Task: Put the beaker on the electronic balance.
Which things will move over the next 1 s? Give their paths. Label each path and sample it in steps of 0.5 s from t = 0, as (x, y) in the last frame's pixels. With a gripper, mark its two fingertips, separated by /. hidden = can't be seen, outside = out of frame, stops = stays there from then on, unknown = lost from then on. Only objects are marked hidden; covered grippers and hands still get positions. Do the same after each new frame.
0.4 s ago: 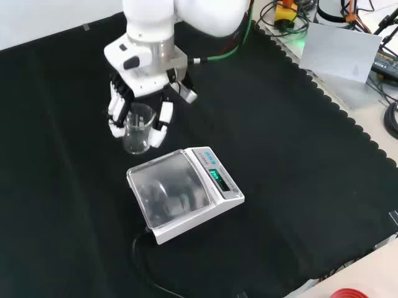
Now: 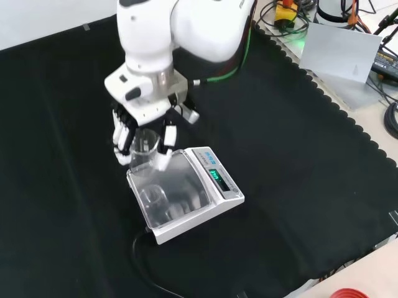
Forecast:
clear glass beaker: (144, 152) (153, 173) (158, 176)
white robot gripper: (126, 162)/(160, 168) (136, 186)/(169, 188) (142, 189)/(174, 191)

